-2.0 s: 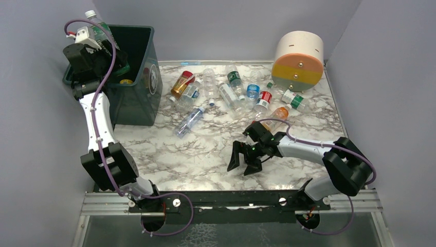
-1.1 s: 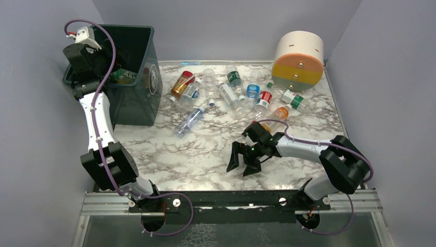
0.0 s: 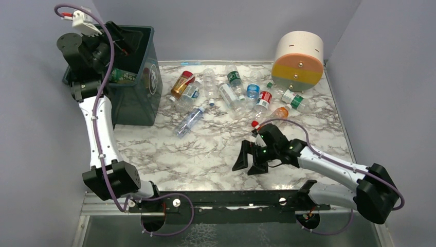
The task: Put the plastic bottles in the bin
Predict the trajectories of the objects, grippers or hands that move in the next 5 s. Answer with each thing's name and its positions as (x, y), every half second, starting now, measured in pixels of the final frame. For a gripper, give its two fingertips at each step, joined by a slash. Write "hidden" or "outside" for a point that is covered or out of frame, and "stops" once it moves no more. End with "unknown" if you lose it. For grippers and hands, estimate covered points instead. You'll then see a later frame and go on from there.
left gripper: (142, 33)/(133, 54) (197, 62)/(182, 74) (220, 119)/(206, 125) (222, 125)/(209, 129) (223, 126)/(209, 130) (223, 126)/(209, 130) (223, 126)/(210, 131) (227, 128)/(213, 133) (234, 135)/(220, 140) (239, 140)/(224, 146) (240, 142)/(225, 149)
right gripper: (232, 171)/(248, 175) (236, 171)/(252, 176) (237, 171)/(253, 177) (227, 163)/(244, 167) (224, 161)/(240, 165) (224, 161)/(240, 165) (224, 160)/(240, 164) (230, 148)/(246, 153) (249, 121)/(265, 130) (270, 110)/(283, 121) (274, 108)/(287, 120)

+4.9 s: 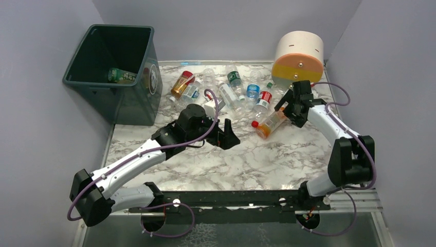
orange drink bottle: (273, 121) (273, 121) (273, 123) (274, 124) (275, 127) (275, 130) (273, 135) (265, 140) (259, 144) (254, 148) (254, 155)
left gripper: (240, 142)/(225, 149) (240, 141)/(225, 148) (242, 140)/(227, 147) (243, 140)/(228, 146) (244, 140)/(229, 147) (246, 142)/(232, 148) (248, 144)/(234, 149) (249, 145)/(235, 150) (249, 145)/(235, 150) (247, 146)/(232, 151) (244, 150)/(228, 155)
right gripper: (275, 108)/(287, 120) (271, 106)/(285, 119) (271, 110)/(285, 120) (272, 113)/(284, 122) (274, 116)/(285, 125) (273, 118)/(285, 127) (269, 123)/(282, 131) (260, 128)/(274, 134) (252, 132)/(267, 138) (246, 136)/(262, 141) (246, 144)/(262, 150)

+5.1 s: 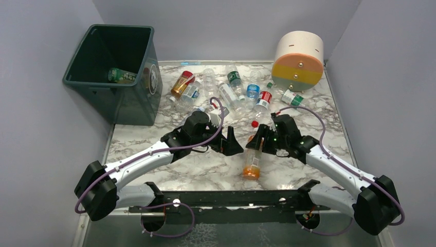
orange drink bottle: (253, 156) (245, 149) (238, 141) (237, 139) (234, 137) (233, 136) (233, 136) (233, 134) (232, 122) (232, 98) (212, 59)
left gripper: (244, 151)/(228, 156) (245, 150)/(228, 156) (245, 150)/(228, 155) (244, 149)/(228, 154) (244, 149)/(228, 153) (243, 149)/(227, 153) (242, 149)/(227, 153) (240, 150)/(226, 153) (240, 139)/(225, 143) (239, 116)/(225, 121) (223, 79)/(210, 88)
right gripper: (246, 146)/(262, 151) (238, 139)/(254, 145) (234, 129)/(248, 135) (233, 128)/(246, 135) (229, 126)/(243, 132) (229, 126)/(243, 132) (229, 125)/(243, 132) (234, 124)/(249, 131) (242, 124)/(258, 133) (257, 127)/(270, 137) (257, 135)/(271, 146)

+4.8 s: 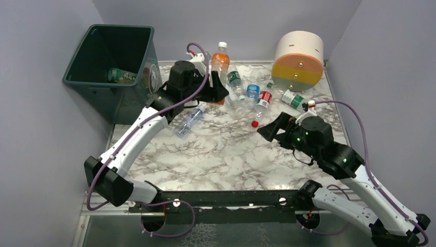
orange drink bottle: (219, 75) (202, 40) (160, 19) (122, 26) (116, 47) hidden hidden hidden hidden hidden hidden
left gripper: (229, 93)/(215, 101) (217, 61)/(204, 73) (178, 40)/(168, 54) (142, 42)/(130, 54) (129, 44)/(116, 57) (132, 41)/(118, 57) (150, 47)/(135, 64) (172, 72)/(155, 86) (186, 90)/(168, 102) (190, 96)/(173, 107) (193, 98)/(175, 109)
right gripper: (257, 130)/(270, 141) (257, 140)/(272, 151) (254, 147)/(270, 156) (253, 149)/(270, 158) (252, 150)/(269, 159) (251, 148)/(268, 156) (250, 133)/(263, 142) (251, 122)/(262, 128) (249, 120)/(263, 124) (249, 118)/(263, 123) (252, 121)/(263, 126)

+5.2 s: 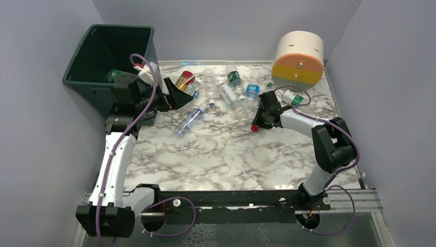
clear bottle with red label and cap: (263, 108) (268, 107) (262, 105) (244, 113) (233, 115) (232, 108) (231, 101) (183, 65) (136, 29) (105, 27) (118, 60)
left gripper: (193, 98)/(176, 109) (206, 104)/(187, 113) (225, 109)/(207, 117) (235, 111)/(218, 118) (241, 108)/(225, 116) (240, 101)/(225, 108) (239, 94)/(225, 101) (189, 54)/(176, 66) (138, 15)/(127, 32) (102, 12)/(96, 32) (110, 33)/(100, 49)
right gripper: (253, 123)/(263, 128) (257, 127)/(266, 132) (253, 128)/(263, 134) (239, 138)/(250, 145) (231, 144)/(244, 151) (234, 143)/(249, 152) (237, 143)/(253, 152) (240, 148)/(256, 157) (243, 153)/(259, 161) (239, 154)/(255, 161) (238, 155)/(255, 162)

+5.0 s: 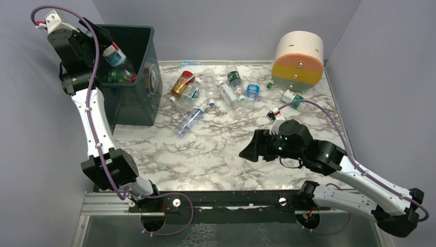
clear bottle with red label and cap: (118, 60) (127, 81) (127, 81) (127, 81) (127, 81) (127, 81) (127, 81) (127, 81) (127, 81) (127, 81) hidden
clear blue-tinted bottle: (189, 121) (189, 121) (189, 121) (189, 121) (189, 121) (190, 122) (193, 118) (194, 103) (194, 75) (186, 53) (163, 39)
left gripper: (110, 33)/(100, 49) (121, 18)/(113, 40) (150, 53)/(141, 68) (178, 87)/(169, 97) (196, 114)/(185, 116) (198, 124)/(184, 120) (200, 121)/(187, 118) (201, 107)/(188, 105) (200, 79)/(187, 79) (193, 60)/(180, 61) (170, 47)/(157, 51)

